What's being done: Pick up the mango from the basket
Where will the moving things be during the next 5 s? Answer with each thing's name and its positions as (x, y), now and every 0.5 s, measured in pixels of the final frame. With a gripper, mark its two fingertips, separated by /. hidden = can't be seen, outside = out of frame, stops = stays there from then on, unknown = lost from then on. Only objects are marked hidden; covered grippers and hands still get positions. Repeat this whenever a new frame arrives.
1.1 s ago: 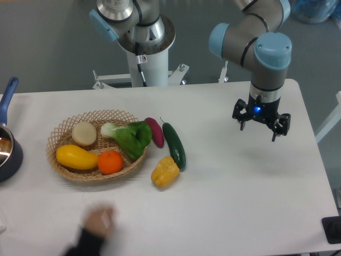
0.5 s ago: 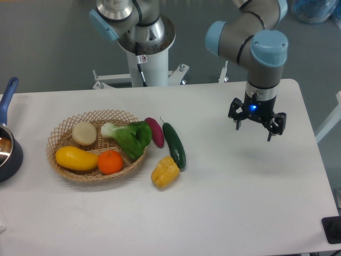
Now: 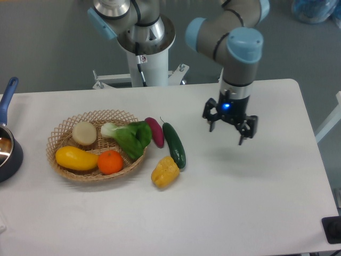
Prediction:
yellow mango: (76, 158) (76, 158) (76, 158) (76, 158) (76, 158) (76, 158) (76, 158) (78, 159) (79, 159) (81, 155) (104, 154)
gripper: (240, 143)/(213, 131) (185, 153)/(161, 138) (109, 156)/(92, 136) (83, 166)/(71, 144) (72, 165)/(64, 141) (73, 167)/(65, 143) (77, 169)/(70, 146) (79, 171)/(71, 148) (77, 168)/(73, 158) (78, 164)/(73, 155) (98, 162)/(91, 153)

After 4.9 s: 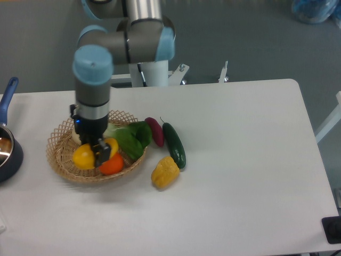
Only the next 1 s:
yellow mango: (95, 153) (173, 158) (245, 147)
gripper: (93, 163)/(87, 153) (175, 166)/(163, 159) (260, 149)/(247, 144)

